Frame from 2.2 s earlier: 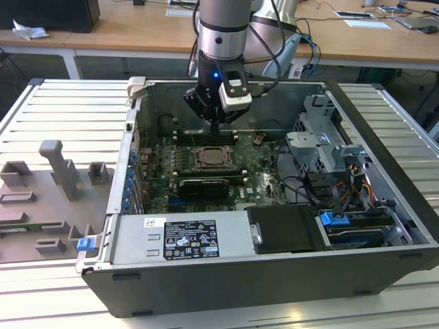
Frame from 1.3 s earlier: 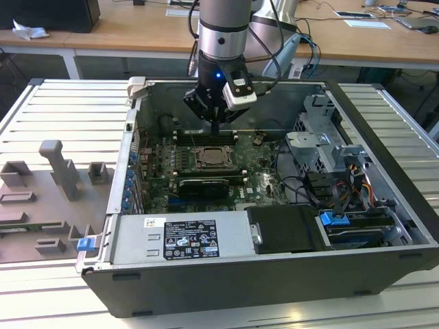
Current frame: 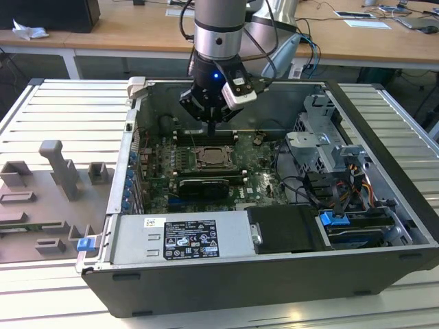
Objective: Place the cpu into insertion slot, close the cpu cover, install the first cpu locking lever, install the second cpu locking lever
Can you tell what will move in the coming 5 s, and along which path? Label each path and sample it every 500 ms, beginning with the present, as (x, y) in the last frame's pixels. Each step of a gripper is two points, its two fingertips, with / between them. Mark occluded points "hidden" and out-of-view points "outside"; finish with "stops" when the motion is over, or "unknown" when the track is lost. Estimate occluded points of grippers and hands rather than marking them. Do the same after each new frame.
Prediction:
gripper: (211, 136)/(211, 136) (196, 137)/(196, 137) (189, 138)/(188, 138) (186, 137)/(186, 137) (185, 136)/(185, 136) (184, 135)/(184, 135) (184, 133)/(183, 133) (184, 132)/(183, 132) (189, 131)/(188, 131) stops

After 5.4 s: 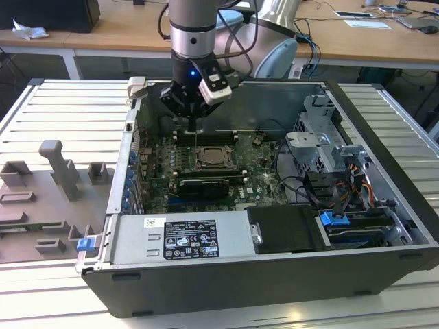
thin metal CPU locking lever: (196, 141) (199, 141) (202, 141) (205, 142) (208, 142) stops
gripper: (193, 131)/(192, 131) (194, 131)/(194, 131) (197, 131)/(196, 131) (200, 132)/(200, 132) (201, 132)/(201, 132) (201, 132)/(201, 132) (201, 132)/(201, 132) (201, 132)/(201, 132) stops

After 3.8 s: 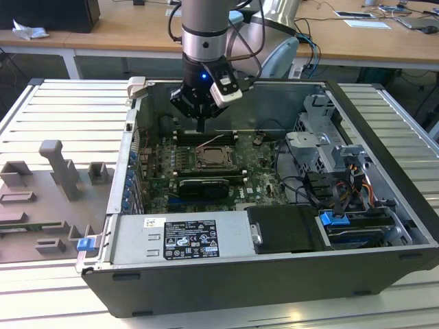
gripper: (201, 131)/(201, 131) (201, 129)/(201, 129) (201, 128)/(200, 128) (203, 130)/(203, 130) (203, 134)/(203, 134) (204, 135)/(204, 135) (204, 136)/(204, 136) (205, 136)/(205, 136) (205, 136)/(205, 136) (205, 137)/(205, 137) (210, 137)/(210, 137)

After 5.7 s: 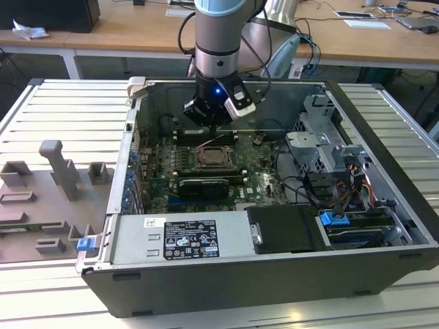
gripper: (212, 138)/(212, 138) (214, 138)/(214, 138) (216, 139)/(216, 139) (218, 141)/(217, 141) (219, 142)/(219, 142) (219, 144)/(219, 144) stops

